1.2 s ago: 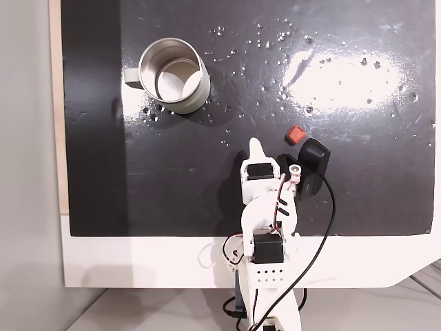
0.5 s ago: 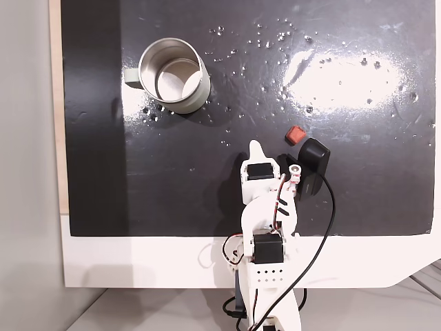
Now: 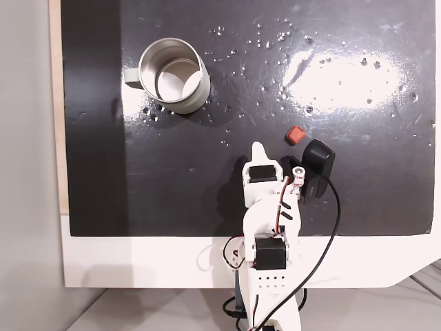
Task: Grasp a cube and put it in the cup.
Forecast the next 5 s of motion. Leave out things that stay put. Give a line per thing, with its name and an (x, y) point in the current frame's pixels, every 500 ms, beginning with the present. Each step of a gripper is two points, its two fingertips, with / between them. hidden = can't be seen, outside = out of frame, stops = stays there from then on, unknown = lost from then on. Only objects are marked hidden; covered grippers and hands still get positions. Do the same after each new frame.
white robot gripper: (257, 143)/(257, 146) (287, 129)/(286, 134) (299, 125)/(298, 131) (296, 128)/(294, 136) (303, 118)/(295, 144) (308, 112)/(297, 147) (307, 113)/(297, 146) (305, 114)/(296, 145) (303, 116)/(295, 144) (301, 120)/(294, 143) (299, 127)/(294, 143)

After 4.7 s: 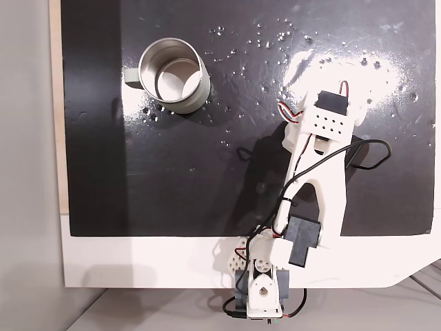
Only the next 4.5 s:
white robot gripper: (298, 127)/(294, 143) (300, 128)/(295, 143) (300, 124)/(295, 141) (287, 110)/(282, 127) (273, 96)/(268, 114) (247, 74)/(243, 93) (202, 68)/(201, 87) (165, 67)/(167, 86) (160, 57)/(166, 88) (149, 33)/(163, 90)

